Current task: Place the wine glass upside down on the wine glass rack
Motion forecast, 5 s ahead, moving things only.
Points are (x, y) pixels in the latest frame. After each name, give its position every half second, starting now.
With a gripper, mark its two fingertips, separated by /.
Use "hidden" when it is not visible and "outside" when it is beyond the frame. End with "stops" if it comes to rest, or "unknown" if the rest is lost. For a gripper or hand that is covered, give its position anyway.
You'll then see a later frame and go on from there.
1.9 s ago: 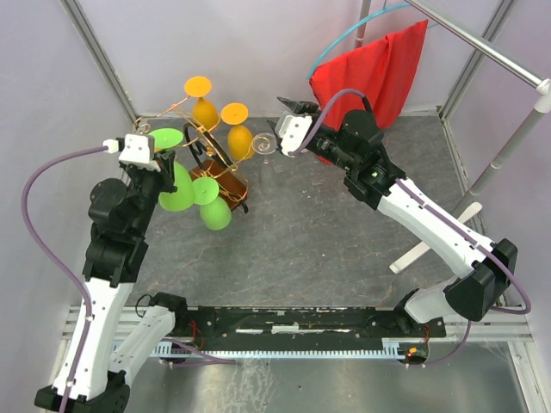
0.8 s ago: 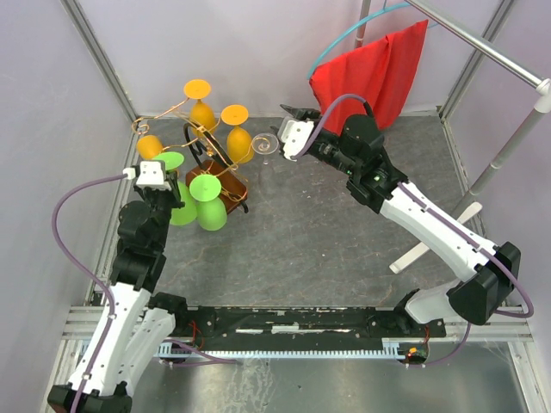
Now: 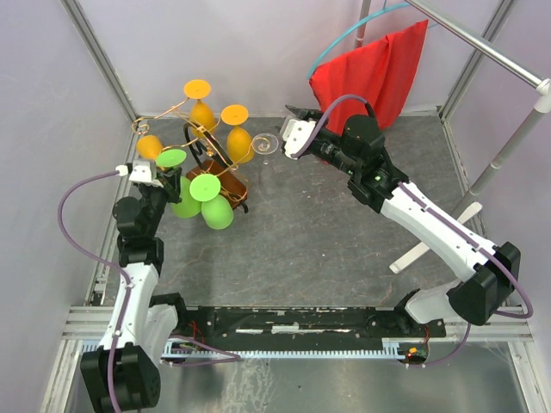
green wine glass: (181, 187) (184, 183) (185, 176) (182, 168) (173, 170) (164, 174) (168, 173) (171, 172) stops
green wine glass: (213, 202) (209, 206) (208, 204) (206, 204) (201, 204) stops
orange wine glass: (201, 107) (202, 103) (201, 105) (200, 109) (203, 112) (207, 117) (210, 133) (213, 148) stops
robot's left gripper: (176, 167)/(179, 167) (181, 169)/(184, 169) (180, 162)/(183, 162) (178, 153)/(180, 153) (167, 152)/(170, 152) (158, 159)/(161, 159) (172, 160)/(175, 161) (170, 159)/(188, 161) (152, 173)/(180, 170) (132, 193)/(161, 181) (113, 199)/(141, 182)
robot's right gripper: (277, 125)/(286, 106) (277, 127)/(285, 108) (276, 128)/(284, 110) (276, 128)/(283, 109) (275, 129)/(283, 110) (275, 129)/(283, 110) (275, 129)/(283, 110) (272, 132)/(281, 109) (261, 125)/(274, 99) (238, 122)/(252, 98) (220, 145)/(232, 124)

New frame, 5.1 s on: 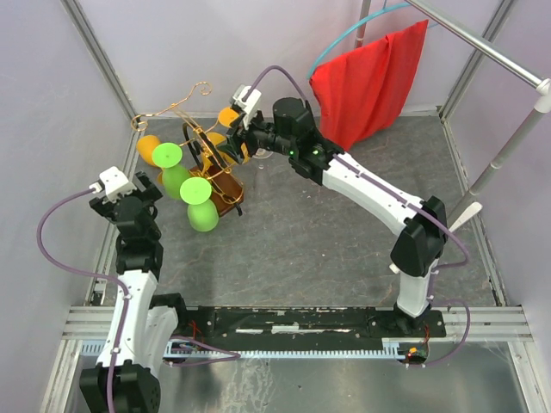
robot's left gripper: (111, 196)/(139, 179) (109, 190)/(139, 173) (110, 189)/(140, 173) (114, 186)/(144, 171) (117, 185)/(146, 170) (119, 185)/(148, 171) stops
robot's right gripper: (216, 147)/(229, 127) (206, 155)/(219, 136) (205, 161)/(218, 141) (205, 166)/(218, 144) (204, 170)/(217, 149) (211, 175)/(223, 154) (209, 174)/(222, 154) (200, 172)/(213, 153) (199, 171)/(213, 153) (195, 168)/(210, 150) (203, 172)/(217, 155)

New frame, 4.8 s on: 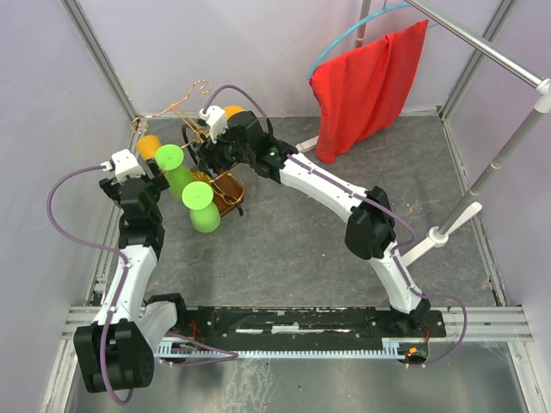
green wine glass: (176, 172) (180, 184) (182, 185) (183, 187) (183, 187) (194, 196) (211, 198) (226, 209) (235, 214) stops
green wine glass: (202, 206) (212, 216) (215, 217) (218, 214) (221, 214) (234, 220) (250, 225) (270, 229) (280, 233) (277, 235) (278, 237)
orange wine glass: (214, 152) (208, 157) (207, 158) (207, 159) (207, 159) (212, 165) (226, 170) (231, 176) (235, 180) stops
orange wine glass: (237, 135) (241, 138) (241, 139) (235, 138) (235, 140) (242, 144) (257, 149) (268, 154) stops
gold wire glass rack with wooden base: (208, 162) (212, 164) (213, 165) (214, 168) (214, 169) (223, 174) (236, 180) (245, 187) (252, 192) stops
robot's left gripper: (121, 182)/(150, 169) (121, 181)/(151, 168) (122, 180)/(152, 167) (124, 181)/(153, 168) (123, 179)/(152, 166) (122, 180)/(151, 167) (121, 179)/(150, 166) (120, 181)/(150, 167) (118, 180)/(148, 166) (120, 183)/(149, 169) (110, 170)/(138, 155)
robot's right gripper: (198, 169)/(212, 152) (211, 181)/(224, 165) (213, 183)/(226, 166) (207, 175)/(220, 158) (212, 180)/(224, 162) (226, 185)/(237, 167) (247, 190)/(260, 172) (264, 194)/(277, 174) (272, 197)/(287, 177) (266, 181)/(283, 158) (271, 174)/(289, 150)

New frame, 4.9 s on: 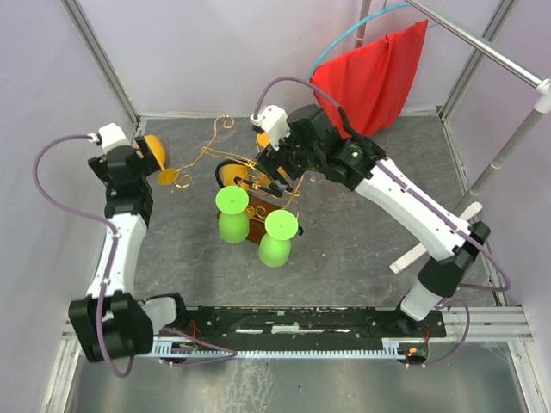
orange wine glass: (156, 158) (156, 158) (156, 158) (156, 158) (156, 158) (155, 160) (152, 164) (147, 177) (132, 160) (120, 139) (153, 107)
robot's left gripper: (113, 171)/(141, 156) (121, 167)/(147, 154) (135, 167)/(158, 154) (150, 169)/(172, 157) (154, 172)/(176, 163) (156, 169)/(180, 167) (167, 170)/(177, 170) (173, 174)/(177, 174) (173, 170)/(173, 170) (146, 125)/(146, 125) (163, 85)/(163, 85)
robot's right gripper: (269, 176)/(287, 152) (282, 162)/(304, 137) (286, 160)/(308, 137) (288, 158)/(311, 135) (287, 159)/(309, 136) (283, 161)/(304, 139) (283, 162)/(304, 140) (284, 163)/(304, 141) (284, 163)/(304, 140) (286, 165)/(306, 142) (291, 170)/(311, 147)

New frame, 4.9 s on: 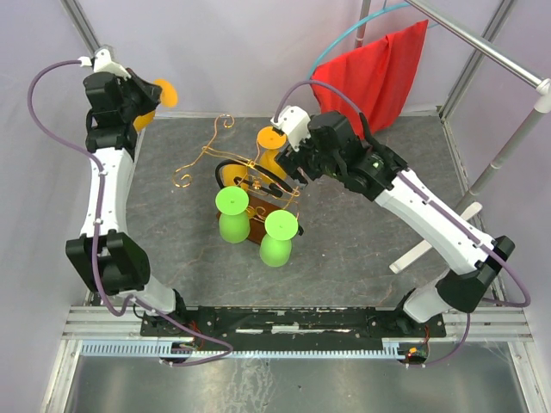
orange wine glass: (151, 108) (176, 106) (162, 122) (149, 165) (163, 187) (183, 186) (194, 180) (182, 176) (175, 184) (173, 191) (174, 195)
robot's left gripper: (160, 88)/(160, 88) (189, 72)/(189, 72) (171, 100)/(171, 100) (154, 149)/(154, 149) (161, 170)/(161, 170) (181, 175)/(181, 175) (186, 154)/(186, 154) (173, 153)/(173, 153) (169, 162)/(169, 162) (169, 175)/(169, 175) (168, 175)/(168, 175)
robot's right gripper: (291, 170)/(311, 147) (295, 172)/(316, 149) (295, 174)/(316, 151) (296, 177)/(315, 155) (301, 180)/(321, 158) stops

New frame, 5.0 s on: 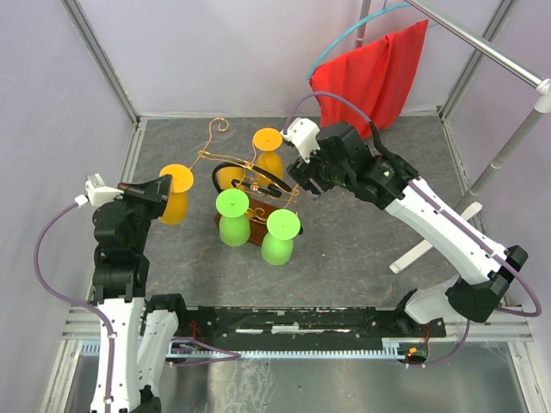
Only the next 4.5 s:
orange wine glass: (174, 194) (177, 194) (183, 194) (183, 201) (190, 198) stops
robot's left gripper: (168, 175)/(168, 175) (172, 175)/(172, 175) (178, 174)/(178, 174) (171, 180)/(177, 165) (169, 191)/(177, 175) (159, 208)/(171, 189) (139, 176)/(156, 158) (149, 143)/(170, 128) (157, 127)/(173, 117) (186, 127)/(200, 125)
robot's right gripper: (304, 182)/(324, 159) (304, 182)/(323, 159) (303, 182)/(322, 160) (304, 183)/(323, 161) (304, 184)/(323, 161) (301, 181)/(321, 159) (293, 165)/(315, 143) (284, 142)/(307, 122) (299, 147)/(321, 129) (296, 148)/(318, 130)

